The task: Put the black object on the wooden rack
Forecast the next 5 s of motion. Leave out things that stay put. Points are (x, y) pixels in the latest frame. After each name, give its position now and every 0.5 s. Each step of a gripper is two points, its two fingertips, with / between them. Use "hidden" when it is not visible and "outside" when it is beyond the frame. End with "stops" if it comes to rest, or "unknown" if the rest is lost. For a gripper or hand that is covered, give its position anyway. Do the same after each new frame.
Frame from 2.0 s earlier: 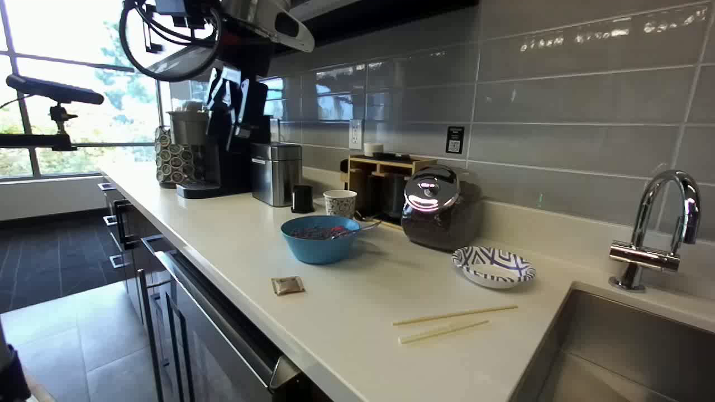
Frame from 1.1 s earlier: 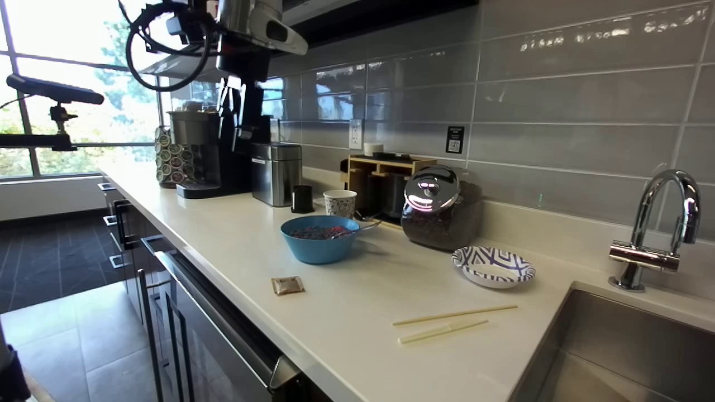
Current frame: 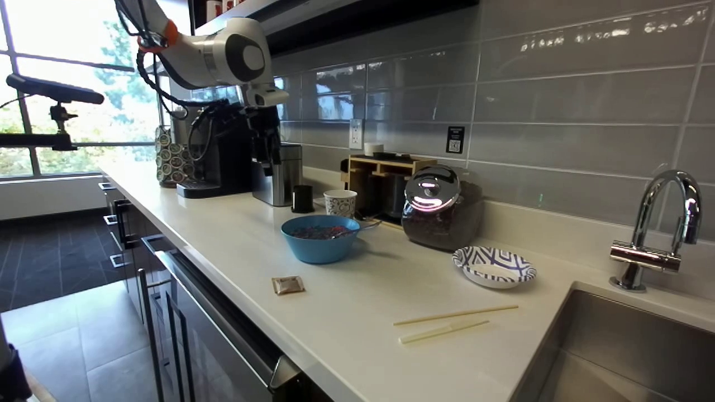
black cylindrical cup: (302, 199) (302, 199) (302, 199) (302, 199) (302, 199) (302, 198) (303, 197) (304, 188) (305, 175) (306, 161) (327, 154)
gripper: (272, 175)/(279, 164) (290, 181)/(293, 171) (293, 182)/(296, 172) (299, 190)/(301, 178) (302, 193)/(302, 185) (305, 189)/(305, 186) (305, 190)/(305, 190) (307, 188)/(307, 188) (308, 163)/(308, 163) (303, 145)/(303, 145) (312, 147)/(312, 147)

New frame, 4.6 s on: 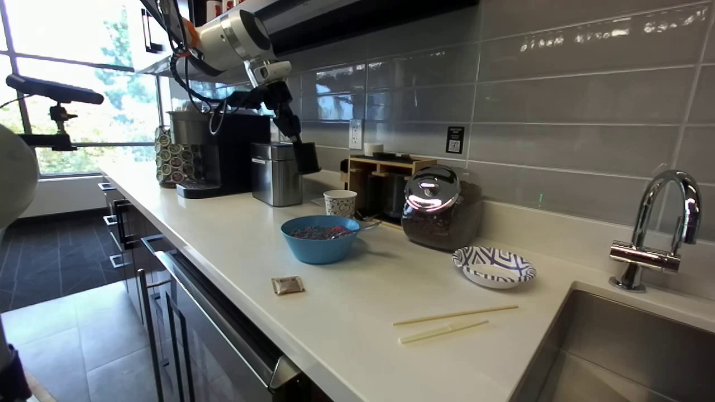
black cylindrical cup: (306, 159) (332, 153) (358, 148) (383, 143) (389, 139) (396, 136) (403, 140) stops
gripper: (302, 147)/(302, 147) (320, 146)/(320, 146) (360, 137)/(360, 137) (378, 132)/(378, 132) (385, 126)/(385, 126) (391, 127)/(391, 127) (397, 132)/(397, 132) stops

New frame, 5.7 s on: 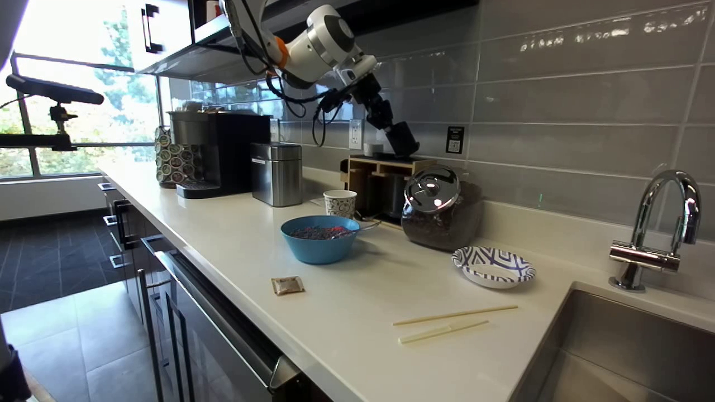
gripper: (396, 135)/(396, 135) (393, 132)/(393, 132) (396, 133)/(396, 133) (398, 137)/(398, 136) (397, 137)/(400, 134) (397, 135)/(401, 130) (402, 131)/(405, 126) (385, 125)/(390, 117) (359, 128)/(362, 126) (321, 133)/(319, 137) (257, 104)/(259, 117)

